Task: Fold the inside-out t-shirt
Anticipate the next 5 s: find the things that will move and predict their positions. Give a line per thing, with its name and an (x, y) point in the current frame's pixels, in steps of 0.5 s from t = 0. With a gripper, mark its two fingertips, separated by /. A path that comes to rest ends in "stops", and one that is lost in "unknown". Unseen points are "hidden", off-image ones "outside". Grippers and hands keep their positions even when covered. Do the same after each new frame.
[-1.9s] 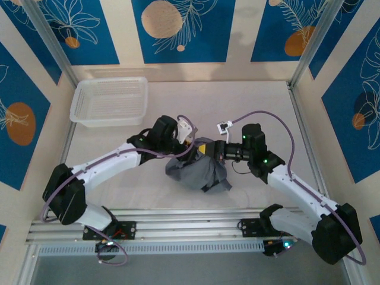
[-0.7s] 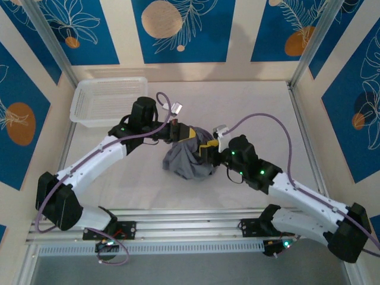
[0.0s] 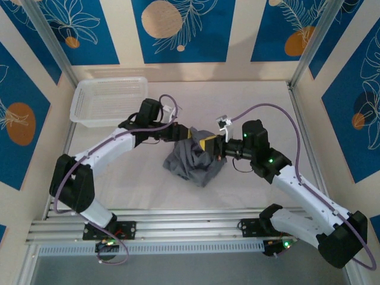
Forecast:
robot's left gripper: (188, 135)/(190, 135) (185, 140)/(189, 144) (204, 144)/(208, 146) (202, 136)/(212, 140) (199, 132)/(199, 132) (195, 133)/(195, 133) (195, 133)/(195, 133) (178, 127)/(178, 127) (181, 132)/(181, 132) (169, 125)/(178, 123) (156, 120)/(167, 119)
robot's right gripper: (201, 142)/(201, 142) (206, 136)/(206, 136) (206, 136)/(207, 136) (206, 137)/(206, 137) (222, 137)/(222, 137) (214, 141)/(223, 140) (203, 136)/(212, 133) (221, 138)/(228, 141) (204, 130)/(211, 133) (203, 128)/(214, 128) (184, 145)/(193, 138)

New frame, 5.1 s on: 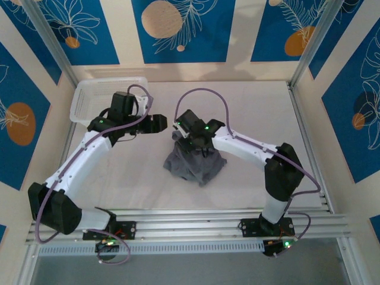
grey t-shirt: (195, 158) (195, 158) (195, 158) (199, 155) (214, 145) (213, 136) (209, 105) (217, 151) (218, 152) stops
robot's left gripper: (155, 124)/(167, 123) (155, 125)/(166, 124) (155, 125)/(167, 125) (152, 127)/(165, 127) (161, 158)/(176, 157) (188, 151)/(188, 151) (178, 107)/(178, 107) (178, 131)/(192, 135) (209, 108)/(220, 110) (212, 110)/(229, 113) (219, 112)/(219, 112)
robot's right gripper: (183, 145)/(193, 137) (187, 144)/(193, 139) (185, 139)/(190, 136) (197, 125)/(197, 124) (252, 103)/(252, 103) (244, 105)/(244, 105) (268, 36)/(268, 36) (256, 124)/(257, 125) (241, 156)/(241, 156) (238, 151)/(238, 152) (237, 148)/(238, 148)

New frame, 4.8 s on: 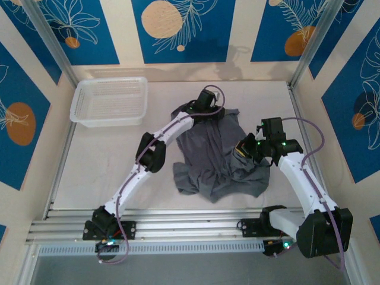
grey t-shirt: (220, 154) (217, 153) (211, 129) (202, 156) (201, 156) (202, 156) (203, 157) (203, 157) (203, 157) (207, 98) (209, 72)
robot's left gripper: (216, 112)/(223, 112) (208, 99)/(208, 99) (146, 93)/(146, 93) (146, 173)/(154, 171) (159, 160)/(171, 161) (164, 154)/(176, 158) (144, 151)/(150, 151) (154, 150)/(161, 149) (158, 152)/(158, 152) (101, 42)/(101, 42) (65, 40)/(65, 40)
robot's right gripper: (237, 148)/(238, 148) (245, 138)/(245, 139) (284, 79)/(284, 79) (255, 126)/(255, 127) (241, 133)/(242, 133) (244, 135)/(244, 135) (269, 131)/(269, 131) (255, 129)/(255, 129) (253, 129)/(253, 129) (328, 42)/(328, 42) outside

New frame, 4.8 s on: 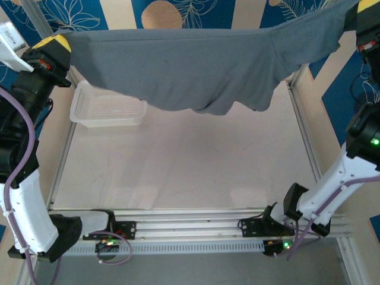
grey t-shirt: (210, 64) (207, 85) (205, 106) (201, 104) (193, 110) (214, 69) (210, 94) (205, 112) (203, 130) (204, 134) (204, 134)
robot's left gripper: (62, 35)/(62, 35) (52, 45)/(52, 45) (69, 50)/(69, 50) (24, 70)/(24, 70) (84, 24)/(84, 24) (99, 5)/(99, 5) (158, 122)/(158, 122) (157, 144)/(157, 144) (123, 154)/(133, 151) (157, 144)/(169, 144) (144, 149)/(156, 148)
robot's right gripper: outside outside (346, 2)/(346, 2) (340, 35)/(340, 35) outside outside (248, 99)/(248, 99) (244, 130)/(244, 131) (250, 146)/(259, 155) (259, 130)/(265, 141) (258, 114)/(263, 121)

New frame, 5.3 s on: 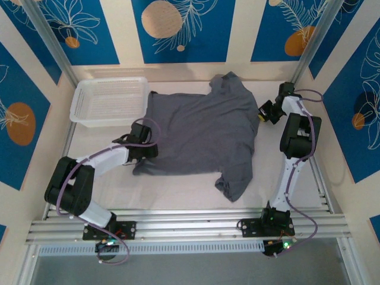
grey t-shirt: (204, 134) (212, 127) (214, 127) (214, 127) (210, 128) (208, 129) (206, 129) stops
robot's left gripper: (140, 152)/(153, 151) (137, 156)/(150, 155) (155, 160)/(168, 159) (165, 161)/(165, 161) (156, 161)/(156, 161) stops
robot's right gripper: (260, 117)/(260, 117) (268, 80)/(274, 85) (275, 120)/(281, 129) (266, 124)/(267, 124) (249, 119)/(256, 124) (258, 133)/(260, 134) (224, 130)/(231, 130) (249, 130)/(259, 135) (245, 141)/(246, 141) (212, 144)/(212, 145) (241, 140)/(254, 148)

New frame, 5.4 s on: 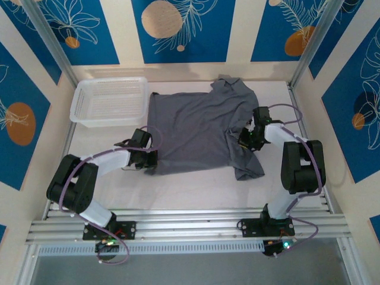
grey t-shirt: (204, 129) (201, 129) (201, 129) (198, 130) (197, 130) (197, 130) (197, 130) (197, 130) (199, 124) (198, 98) (201, 114)
robot's left gripper: (155, 163)/(155, 163) (155, 163)/(155, 163) (155, 163)/(155, 163) (155, 163)/(155, 163) (155, 163)/(155, 163) (153, 163)/(154, 163) (152, 162)/(152, 162) (152, 162)/(152, 162) (147, 130)/(147, 130) (88, 56)/(88, 56) (97, 48)/(97, 48)
robot's right gripper: (240, 144)/(241, 144) (201, 155)/(212, 157) (231, 144)/(241, 152) (196, 166)/(197, 167) (228, 139)/(235, 145) (231, 142)/(231, 143) (222, 155)/(229, 160) (210, 180)/(216, 183) (238, 125)/(238, 126) (354, 39)/(355, 39) outside

